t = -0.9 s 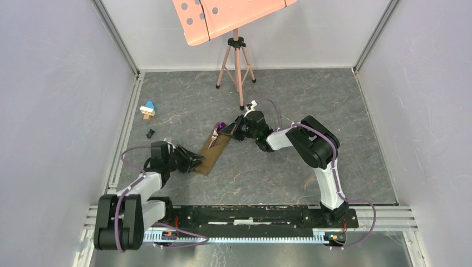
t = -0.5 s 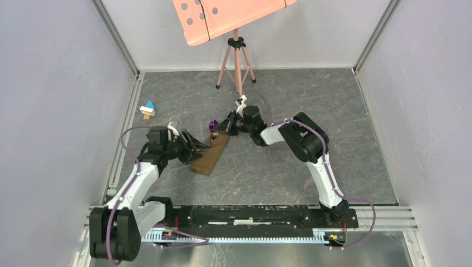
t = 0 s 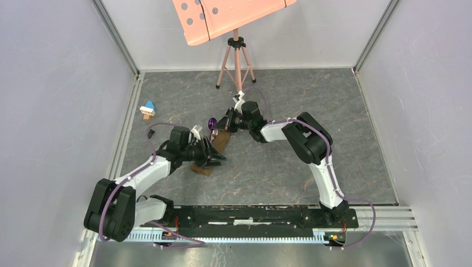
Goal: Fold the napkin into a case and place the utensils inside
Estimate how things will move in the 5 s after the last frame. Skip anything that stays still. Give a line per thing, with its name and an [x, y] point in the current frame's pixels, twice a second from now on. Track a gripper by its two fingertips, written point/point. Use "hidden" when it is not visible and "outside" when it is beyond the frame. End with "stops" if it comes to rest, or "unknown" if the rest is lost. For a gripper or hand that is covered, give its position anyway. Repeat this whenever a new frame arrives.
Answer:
brown folded napkin: [212, 151] [213, 149] [213, 148] [213, 150] [212, 151] [212, 151] [212, 151] [212, 151] [212, 151] [213, 150] [216, 138]
silver fork: [210, 143] [211, 141] [211, 140] [210, 142] [209, 144] [209, 144] [209, 144] [209, 144] [209, 144] [209, 143] [212, 130]
purple spoon: [212, 133] [216, 133] [219, 135] [219, 139] [219, 141] [219, 141] [219, 142] [219, 142] [218, 143] [219, 142] [221, 129]
robot's left gripper: [221, 163]/[225, 159] [221, 162]/[223, 160] [221, 161]/[223, 159] [216, 151]/[223, 145] [211, 178]/[215, 171] [211, 180]/[213, 175] [211, 178]/[211, 176] [210, 177]/[211, 176] [208, 179]/[211, 175] [210, 181]/[214, 173] [216, 164]/[220, 156]
robot's right gripper: [214, 126]/[214, 126] [222, 128]/[222, 128] [224, 131]/[224, 131] [224, 136]/[225, 137] [224, 135]/[228, 136] [228, 132]/[229, 132] [227, 132]/[227, 132] [226, 134]/[226, 134] [225, 135]/[227, 135] [232, 124]/[246, 119] [247, 135]/[262, 128]

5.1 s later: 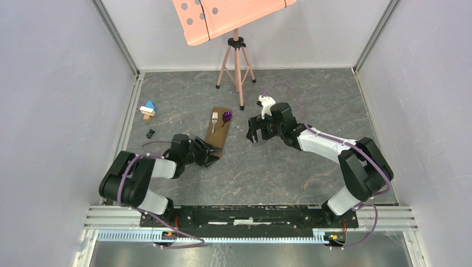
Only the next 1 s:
brown folded napkin: [217, 133] [217, 126] [218, 120]
silver fork: [214, 125] [214, 119] [214, 114]
purple spoon: [222, 125] [222, 118] [222, 113]
robot's left gripper: [218, 156]/[221, 149] [216, 145]/[219, 134] [188, 108]/[199, 101]
robot's right gripper: [248, 135]/[263, 128] [254, 134]/[270, 126] [292, 107]/[316, 98]

